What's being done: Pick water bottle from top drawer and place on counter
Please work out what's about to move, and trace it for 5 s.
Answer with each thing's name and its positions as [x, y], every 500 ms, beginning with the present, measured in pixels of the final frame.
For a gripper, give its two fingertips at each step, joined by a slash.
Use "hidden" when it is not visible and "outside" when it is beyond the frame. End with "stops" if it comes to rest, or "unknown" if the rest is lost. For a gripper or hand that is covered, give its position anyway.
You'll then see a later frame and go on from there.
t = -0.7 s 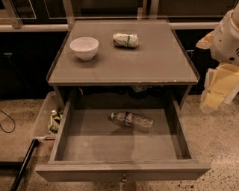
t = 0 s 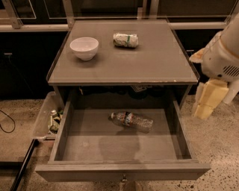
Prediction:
robot gripper with yellow fingers: [199, 117]/[190, 59] [183, 135]/[177, 81] [171, 141]/[168, 93] [167, 141]/[165, 94] [158, 140]/[159, 97] [147, 140]/[151, 100] [136, 140]/[144, 104] [134, 136]/[141, 109] [133, 132]/[138, 115] [134, 129]/[139, 114] [137, 128]/[142, 113]

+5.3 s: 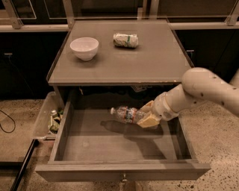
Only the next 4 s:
clear plastic water bottle: [135, 116] [142, 97] [149, 77] [151, 70] [152, 60] [153, 56] [156, 54] [154, 55] [153, 57]
robot gripper with yellow fingers: [138, 124]/[141, 109] [146, 105]/[149, 89] [153, 86]/[157, 68] [155, 79]/[158, 62] [155, 68]/[159, 53] [156, 63]/[160, 51] [157, 61]/[162, 50] [156, 61]/[161, 50] [155, 64]/[160, 51]

